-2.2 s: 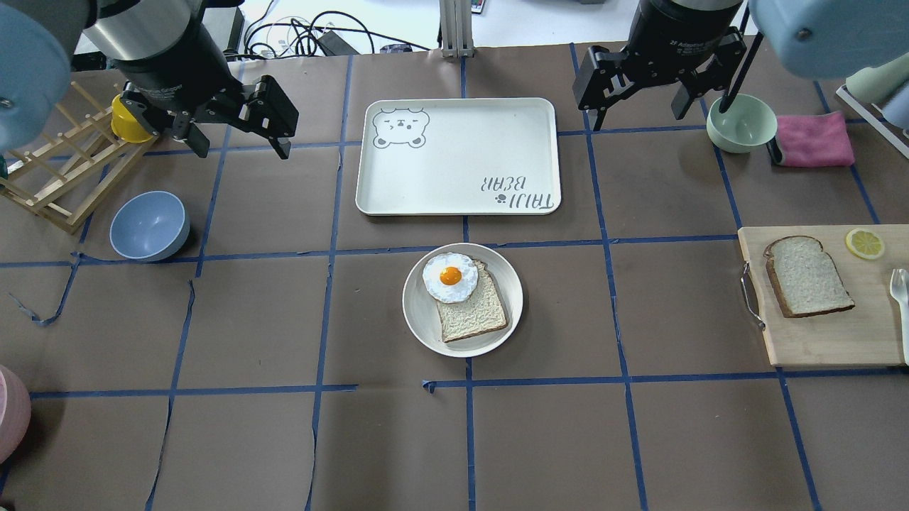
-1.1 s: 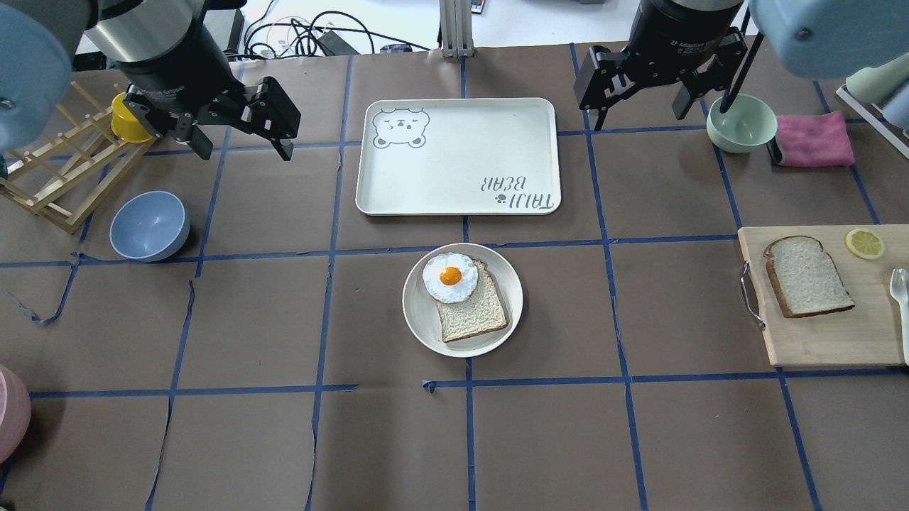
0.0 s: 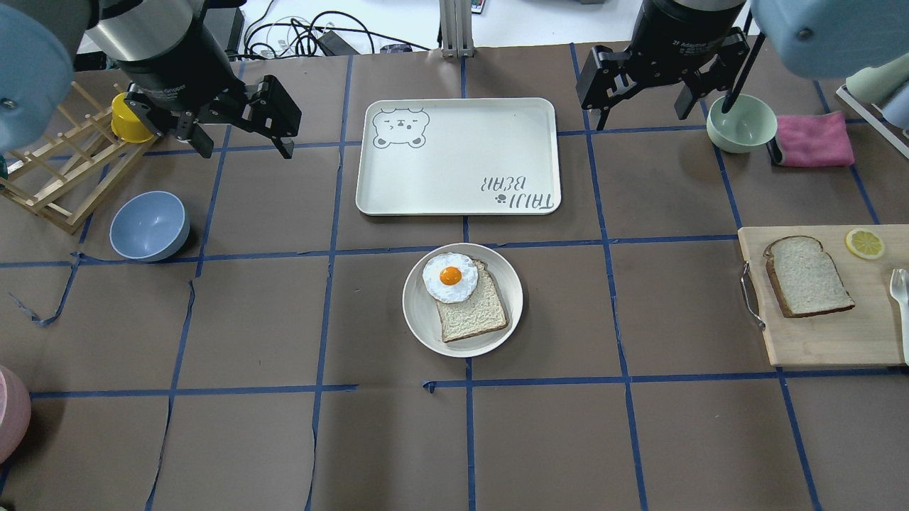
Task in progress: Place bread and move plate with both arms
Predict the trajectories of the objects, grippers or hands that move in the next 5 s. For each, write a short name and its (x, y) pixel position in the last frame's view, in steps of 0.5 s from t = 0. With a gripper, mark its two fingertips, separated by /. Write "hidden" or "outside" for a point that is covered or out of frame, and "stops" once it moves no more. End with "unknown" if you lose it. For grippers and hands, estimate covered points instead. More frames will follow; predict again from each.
robot's right gripper: (600, 123)/(676, 114) (601, 124)/(677, 114) (602, 124)/(678, 114) (602, 125)/(678, 115) (670, 126)/(746, 120) (763, 201)/(835, 198) (764, 259)/(825, 254) (764, 273)/(822, 266) (767, 285)/(819, 279) (775, 288)/(809, 283) (784, 290)/(805, 288)

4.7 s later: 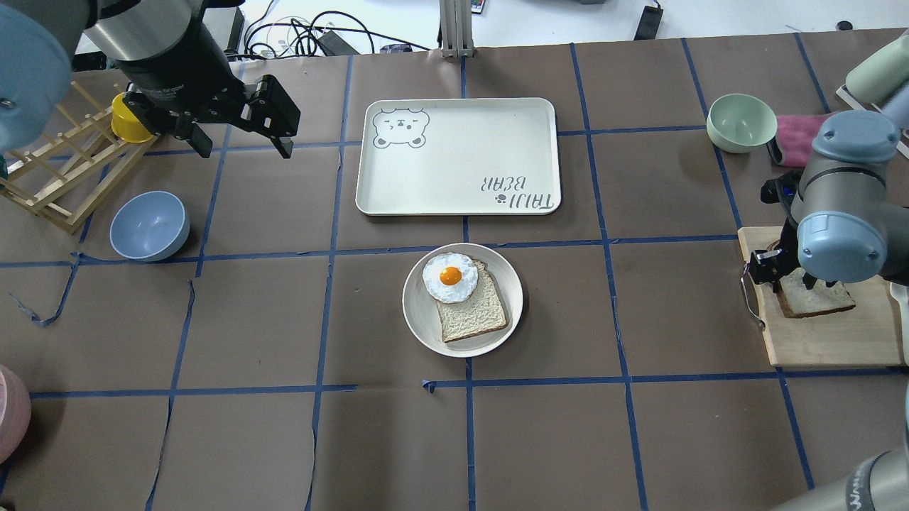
dark-crusted bread slice: (810, 278) (816, 279) (822, 269) (781, 226) (677, 218) (533, 265) (498, 285) (493, 287) (486, 287) (479, 288) (472, 287)
robot's right gripper: (775, 288)/(808, 284) (794, 290)/(802, 289) (806, 279)/(812, 279) (811, 229)/(818, 228) (669, 207)/(675, 207) (533, 266)/(539, 267) (502, 287)/(507, 287) (498, 287)/(503, 288) (490, 293)/(495, 293) (478, 291)/(498, 294) (469, 285)/(499, 291)

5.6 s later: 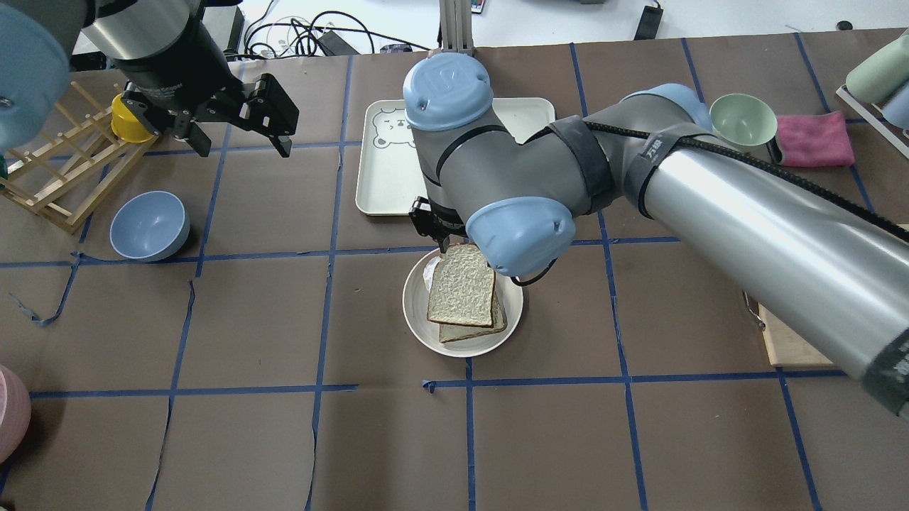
dark-crusted bread slice: (463, 285) (463, 285) (463, 285) (463, 285) (463, 285) (463, 285) (462, 285) (459, 285) (457, 262) (449, 197) (448, 147)
round white plate: (463, 299) (463, 299) (463, 299) (463, 299) (463, 299) (463, 299) (462, 299) (459, 299) (454, 276) (442, 211) (441, 161)
pale bread slice: (469, 301) (469, 301) (469, 301) (469, 301) (469, 301) (469, 301) (468, 301) (465, 301) (461, 278) (451, 215) (450, 165)
fried egg: (450, 277) (450, 277) (450, 277) (450, 277) (450, 277) (450, 277) (449, 277) (446, 277) (441, 255) (428, 189) (429, 140)
robot's left gripper: (215, 152)/(288, 152) (215, 151)/(287, 150) (219, 155)/(291, 155) (236, 184)/(305, 180) (308, 253)/(366, 241) (365, 304)/(412, 288) (386, 320)/(423, 305) (404, 317)/(411, 314) (401, 292)/(404, 291) (389, 230)/(391, 229) (389, 169)/(391, 168)
robot's right gripper: (450, 249)/(491, 262) (468, 173)/(520, 187) (538, 120)/(603, 117) (599, 102)/(675, 88) (614, 112)/(692, 99) stops

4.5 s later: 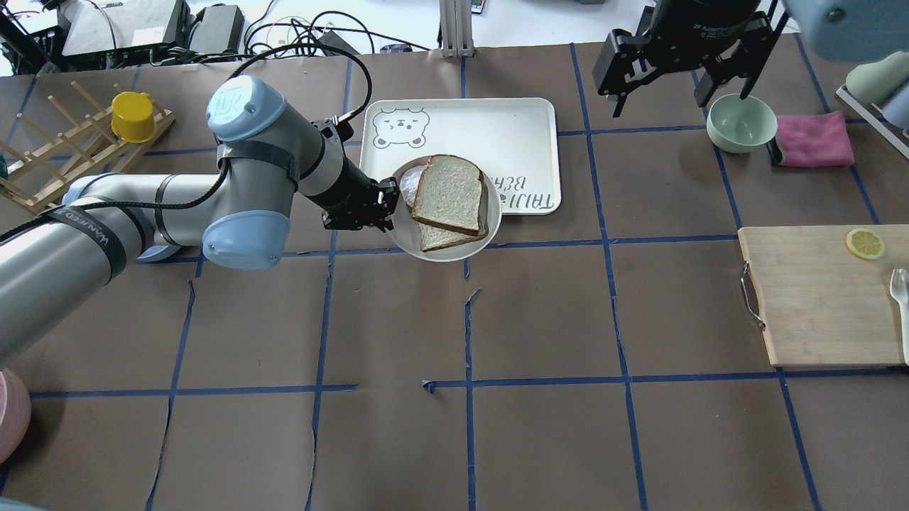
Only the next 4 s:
dark-crusted bread slice: (449, 194) (448, 145) (449, 130) (452, 135) stops
round white plate: (442, 209) (441, 159) (443, 144) (446, 150) (450, 156) stops
pale bread slice: (450, 213) (450, 163) (452, 148) (454, 152) stops
fried egg: (428, 186) (429, 138) (431, 125) (434, 132) (437, 138) stops
robot's left gripper: (389, 227)/(391, 226) (390, 167)/(392, 166) (396, 158)/(398, 157) (401, 171)/(407, 167) (372, 169)/(413, 146) (325, 188)/(384, 160) (257, 217)/(329, 201) (217, 181)/(291, 181) (210, 161)/(285, 161)

